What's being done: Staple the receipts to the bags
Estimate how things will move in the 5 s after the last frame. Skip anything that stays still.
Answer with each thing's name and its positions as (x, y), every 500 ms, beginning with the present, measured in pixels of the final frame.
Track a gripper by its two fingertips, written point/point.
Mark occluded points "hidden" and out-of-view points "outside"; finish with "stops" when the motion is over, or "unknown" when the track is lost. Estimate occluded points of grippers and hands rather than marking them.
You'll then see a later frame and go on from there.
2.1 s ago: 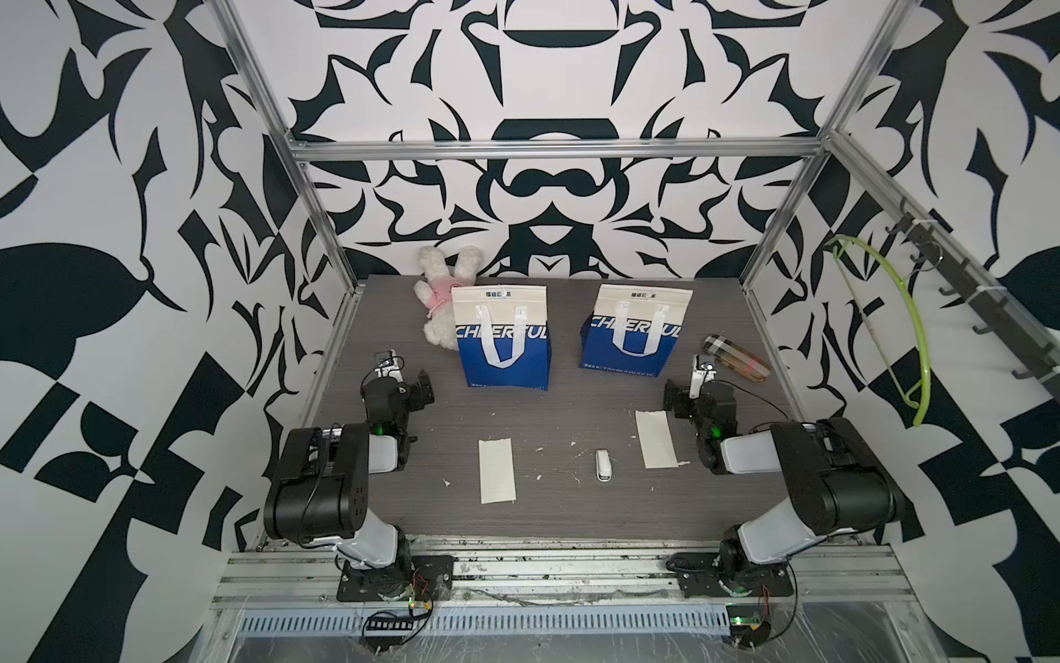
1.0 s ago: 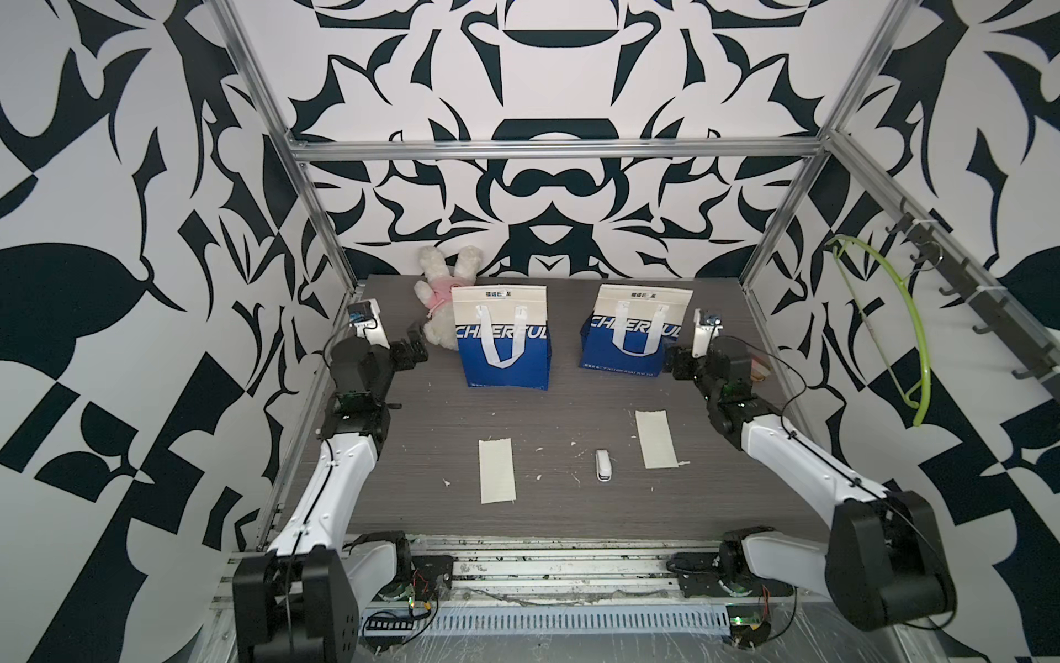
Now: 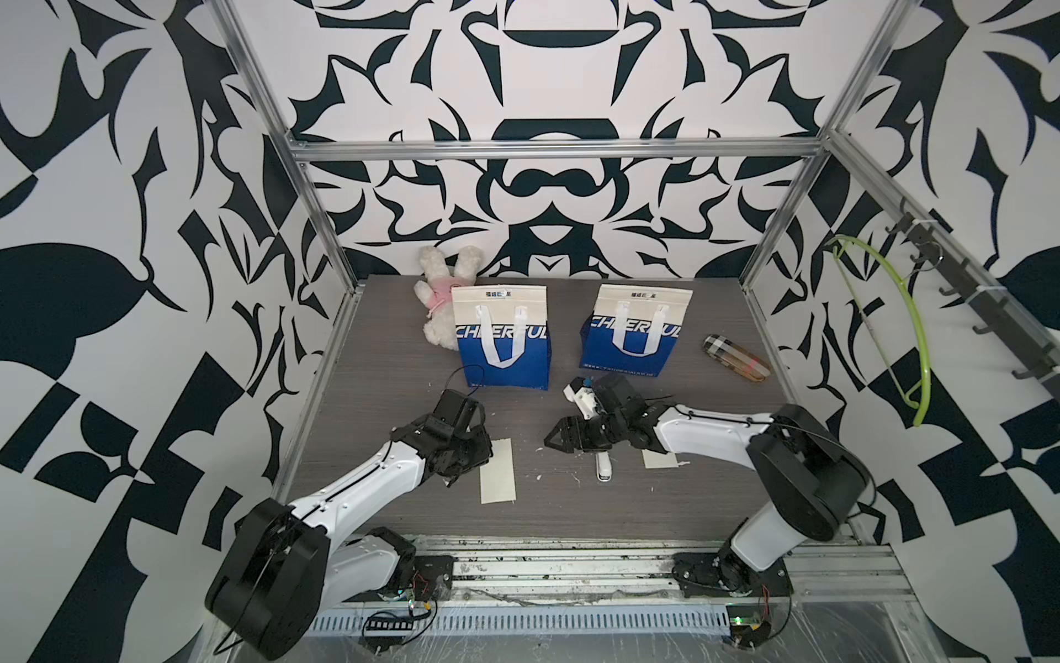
cream paper receipt: (497, 471) (503, 467) (513, 460) (516, 459) (518, 459) (518, 459) (520, 455) (520, 453) (517, 454) stops
left gripper: (492, 459)/(487, 451) (498, 461)/(497, 450) (508, 454)/(505, 443) (511, 453)/(508, 441) (510, 454)/(508, 443) (510, 454)/(508, 443) (513, 450)/(512, 440) stops
right gripper: (545, 444)/(547, 438) (523, 449)/(524, 442) (516, 449)/(515, 443) (516, 445)/(515, 440) (520, 444)/(518, 439) (535, 435)/(535, 430) (530, 432)/(530, 426) (522, 435)/(522, 429) (522, 440)/(522, 435) stops

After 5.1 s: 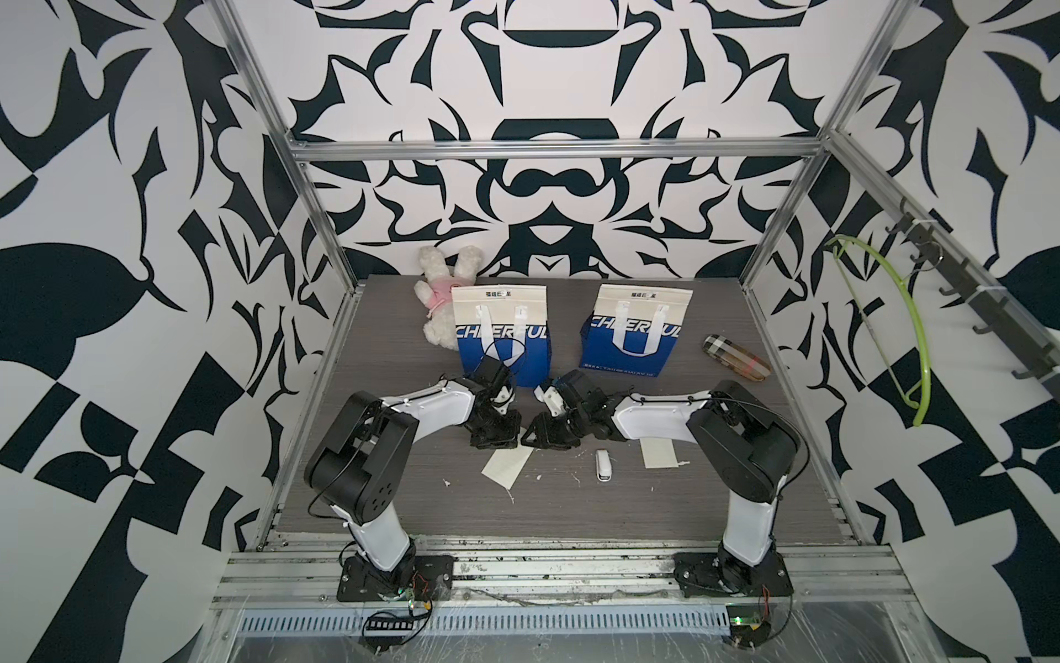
cream paper receipt: (510, 456) (508, 454) (508, 454) (512, 451) (516, 449) (517, 449) (523, 448) (532, 441) (538, 427) stops
left gripper: (515, 446)/(513, 438) (510, 452)/(510, 441) (499, 461)/(502, 449) (502, 459)/(505, 448) (507, 457)/(509, 445) (508, 455)/(510, 443) (513, 434)/(512, 423) (524, 419)/(522, 410) (537, 433)/(536, 427) stops
right gripper: (522, 444)/(522, 439) (525, 444)/(525, 439) (535, 444)/(535, 438) (520, 433)/(522, 428) (515, 436)/(516, 430) (517, 442)/(518, 436) (526, 445)/(526, 440) (535, 438)/(533, 432) (541, 424)/(539, 418) stops

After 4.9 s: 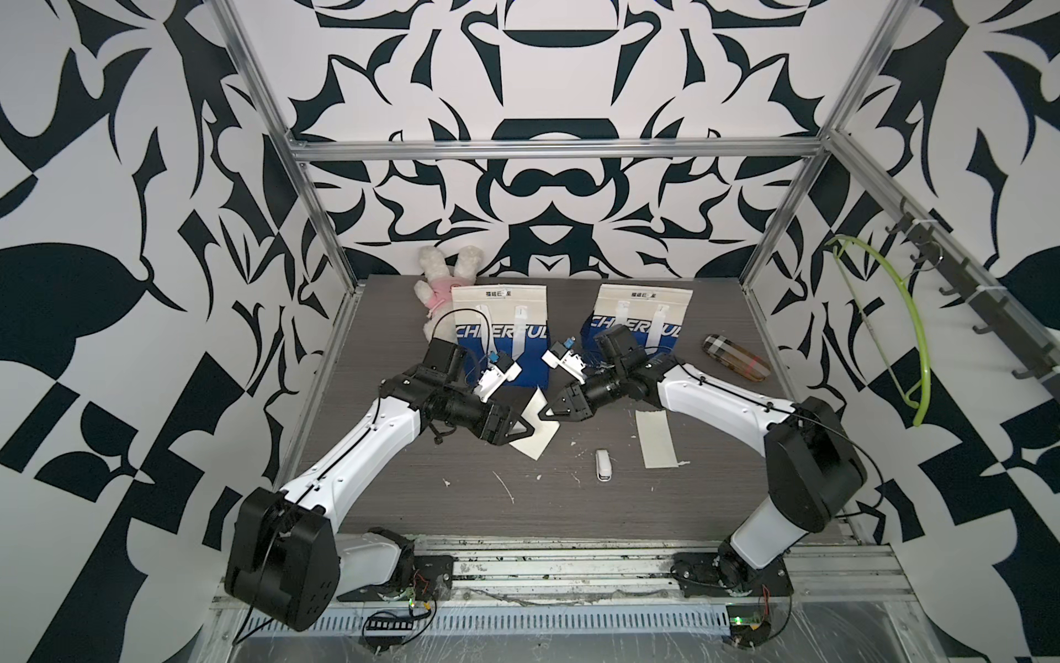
cream paper receipt: (537, 424) (533, 420) (529, 403) (533, 397) (530, 393) (531, 361) (542, 367) (539, 358) (538, 347) (524, 345) (509, 349)
blue and white tote bag: (502, 338) (502, 338) (502, 338) (502, 338) (502, 338) (502, 338) (502, 338) (519, 344) (522, 348) stops
left gripper: (533, 434)/(533, 428) (531, 428)/(531, 423) (529, 417)/(529, 412) (532, 412)/(532, 407) (519, 396)/(521, 388) (469, 314)/(479, 302) (473, 310)/(479, 303) (492, 330)/(494, 323) (496, 338)/(500, 333) (501, 354)/(507, 347) (497, 357)/(503, 350)
right gripper: (540, 418)/(538, 413) (539, 412)/(538, 407) (556, 397)/(559, 389) (535, 399)/(535, 391) (533, 383)/(533, 377) (533, 351)/(532, 346) (542, 356)/(542, 351) (539, 348)/(537, 343) (534, 337)/(533, 332) (519, 336)/(519, 331) (503, 341)/(503, 336)

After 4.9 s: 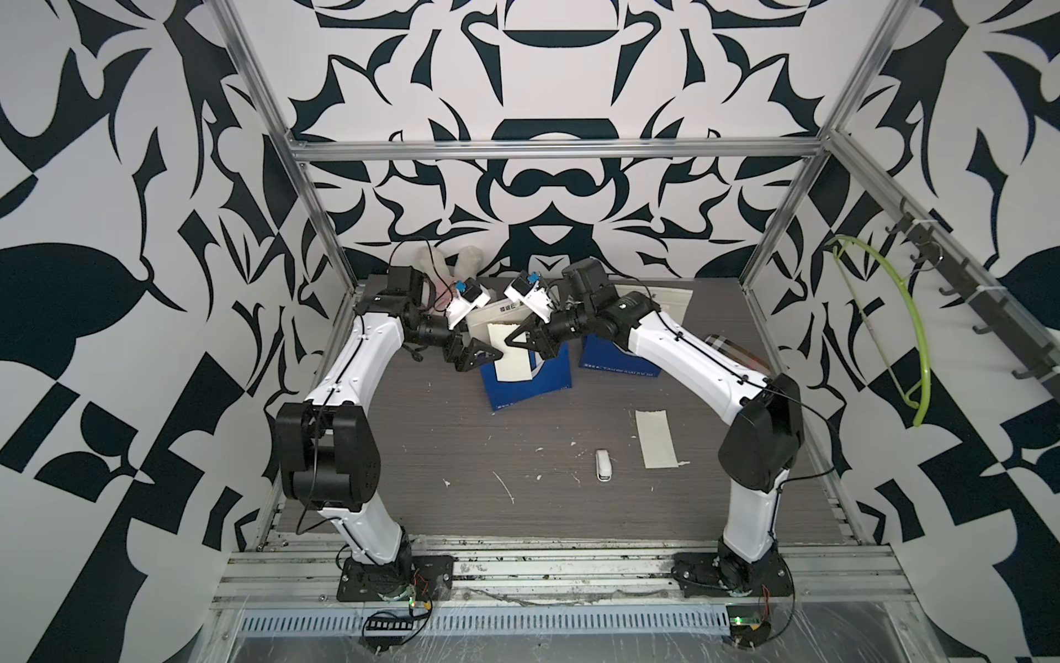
small white stapler: (603, 466) (603, 466) (603, 466) (603, 466) (603, 466) (603, 466) (603, 466) (604, 466) (602, 457) (600, 445) (558, 327)
left gripper: (497, 360)/(504, 353) (498, 349)/(502, 343) (497, 341)/(499, 336) (496, 339)/(497, 335) (495, 337)/(497, 332) (495, 335)/(497, 331) (495, 335)/(497, 331) (495, 335)/(497, 331) (495, 336)/(497, 331) stops
right gripper: (505, 343)/(505, 338) (497, 335)/(497, 330) (498, 334)/(497, 329) (496, 341)/(498, 332) (555, 367)/(554, 360) (600, 432)/(599, 423) (596, 457)/(609, 452) (596, 459)/(611, 457) (595, 451)/(610, 450) (593, 442)/(608, 440) (556, 336)/(560, 319)

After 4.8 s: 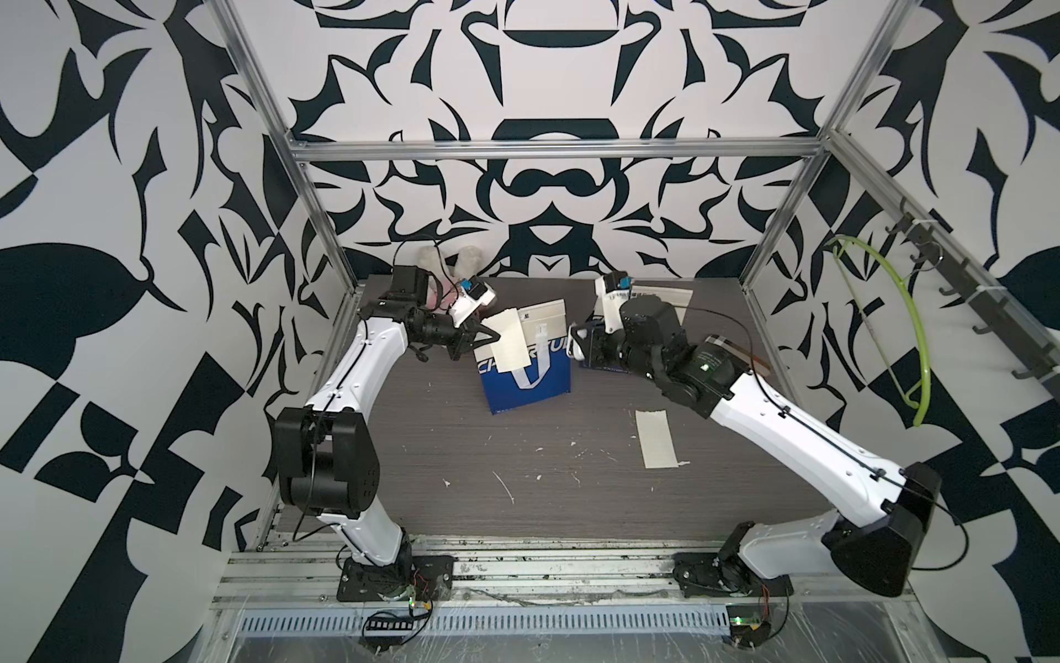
cream paper receipt: (507, 340) (513, 345) (513, 345) (513, 345) (513, 345) (513, 345) (513, 350) (512, 357) stops
small white stapler: (575, 341) (523, 298) (508, 292) (510, 310) (508, 317) (507, 300) (507, 299) (514, 316) (525, 317) (533, 307) (545, 306)
right gripper: (573, 350)/(578, 333) (522, 308)/(525, 290) (507, 300)/(510, 283) (508, 317)/(512, 302) (505, 323)/(510, 308) (504, 308)/(509, 292) (504, 307)/(510, 290) (512, 325)/(517, 307) (525, 326)/(527, 307) (533, 314)/(535, 297) (545, 313)/(547, 296)

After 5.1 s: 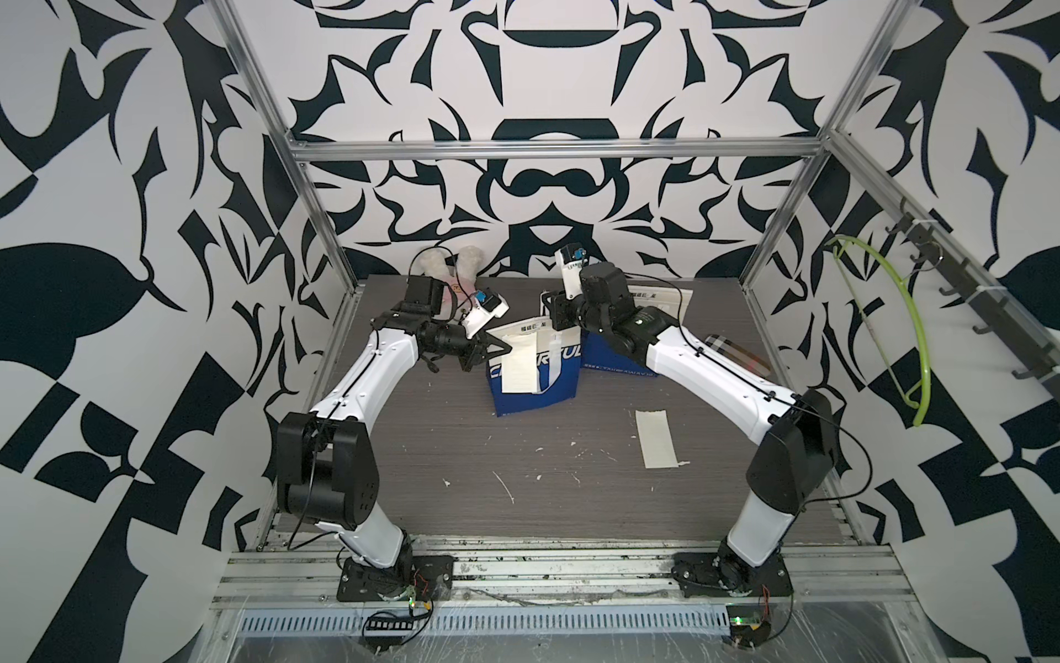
small white stapler: (547, 308) (547, 312) (550, 310) (535, 312) (521, 314) (515, 318) (513, 324) (514, 325) (517, 323) (528, 321) (528, 327)
right gripper: (547, 317)/(548, 298) (547, 320)/(548, 302) (550, 318)/(552, 300) (535, 320)/(536, 302) (521, 321)/(521, 304) (515, 326)/(515, 308) (512, 332)/(514, 314) (512, 333)/(516, 315) (515, 331)/(518, 313) (527, 329)/(530, 311) (527, 335)/(530, 317)

